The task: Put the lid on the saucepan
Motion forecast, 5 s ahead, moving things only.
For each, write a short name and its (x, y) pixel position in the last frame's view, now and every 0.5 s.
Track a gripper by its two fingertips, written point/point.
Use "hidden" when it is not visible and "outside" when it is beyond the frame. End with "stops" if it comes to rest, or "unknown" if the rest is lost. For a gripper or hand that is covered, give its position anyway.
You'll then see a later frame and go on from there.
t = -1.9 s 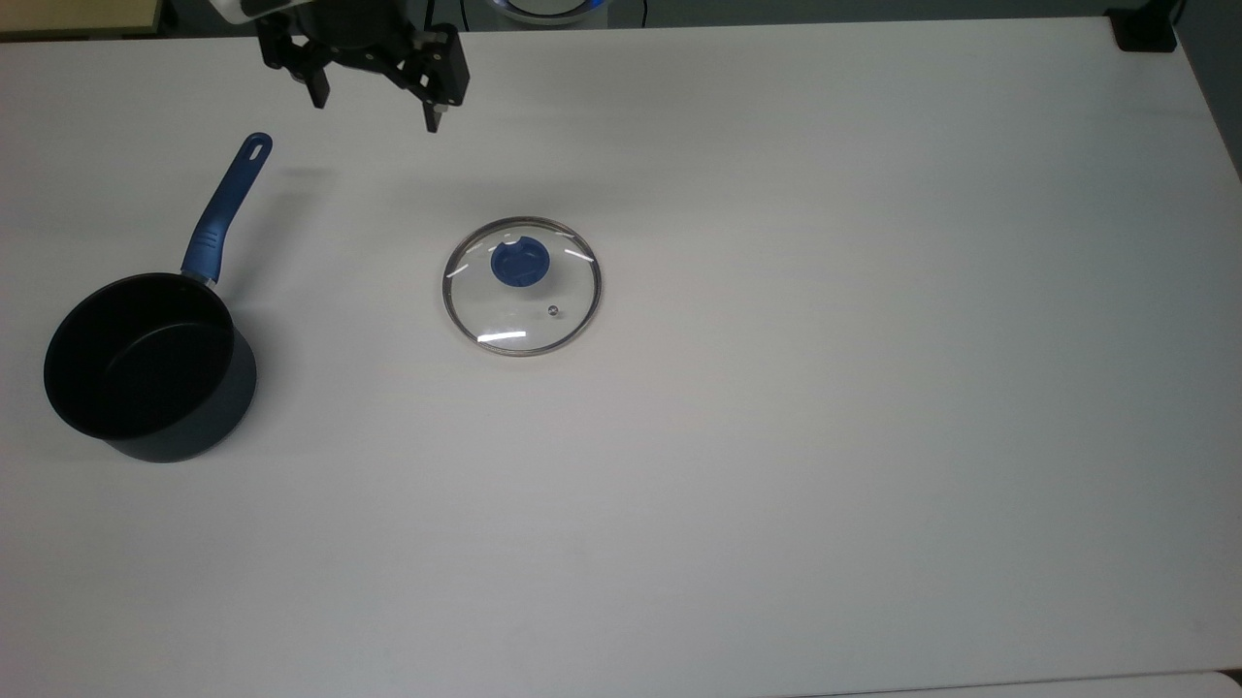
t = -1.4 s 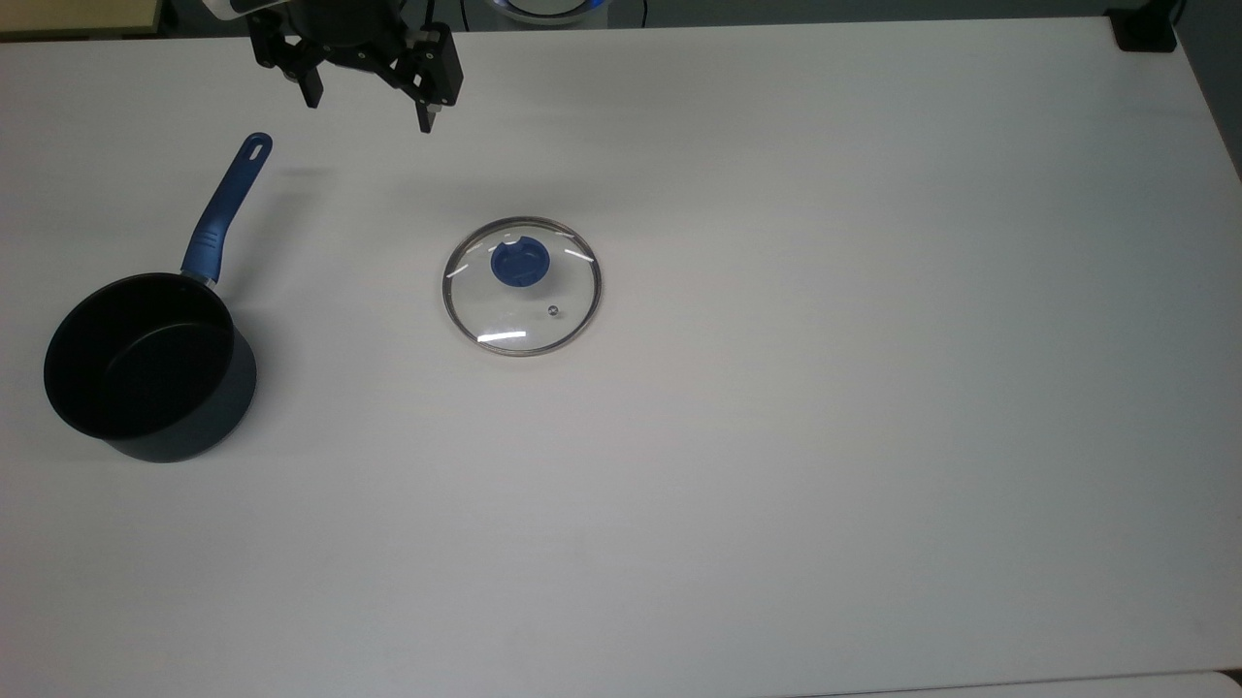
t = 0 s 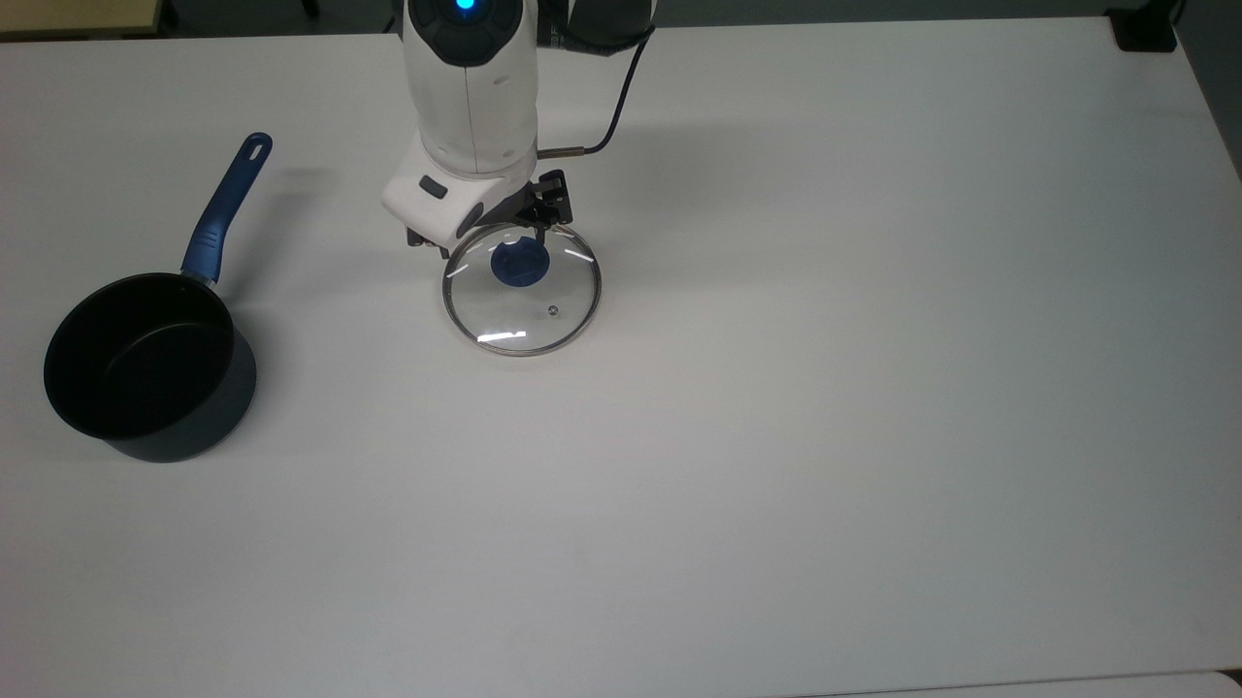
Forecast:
glass lid with blue knob: (522, 285) (522, 285) (521, 285) (518, 283) (490, 272) (359, 274) (227, 301) (181, 319) (163, 334) (149, 351) (144, 352)
gripper: (450, 255)/(538, 242) (479, 270)/(559, 252) (486, 278)/(556, 263) (493, 279)/(549, 267) (477, 250)/(538, 239) (311, 235)/(384, 238) (168, 273)/(239, 284) (143, 284)/(213, 297) (125, 316)/(192, 333) (111, 323)/(177, 342) (100, 328)/(165, 348)

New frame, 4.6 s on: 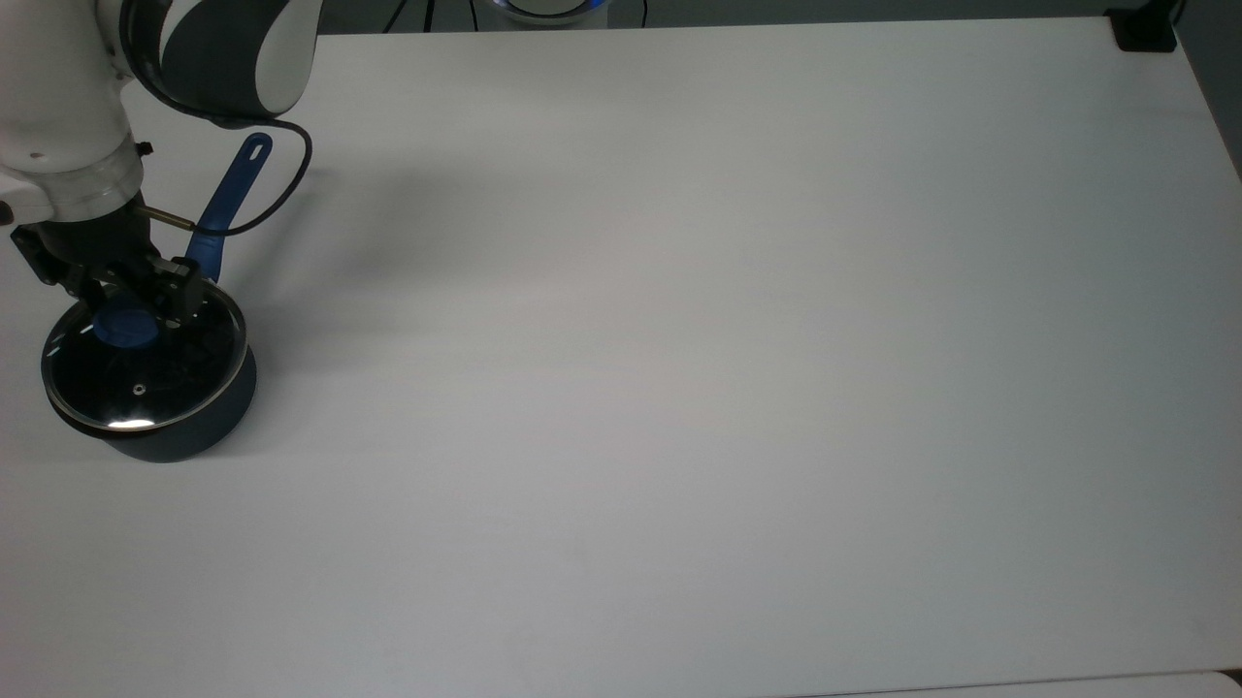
glass lid with blue knob: (144, 351) (143, 353) (141, 359) (131, 366) (121, 363) (121, 355) (132, 347) (145, 339) (163, 326) stops
saucepan with blue handle: (157, 347) (157, 347) (157, 347) (156, 347) (155, 346) (157, 343) (165, 335) (174, 329) (184, 318) stops
gripper: (105, 321)/(171, 341) (100, 329)/(165, 349) (97, 338)/(162, 359) (83, 345)/(148, 367) (93, 351)/(143, 366) (97, 350)/(145, 363) (116, 338)/(159, 350) (125, 337)/(165, 350) (145, 322)/(184, 335) (146, 321)/(185, 334) (128, 307)/(202, 334)

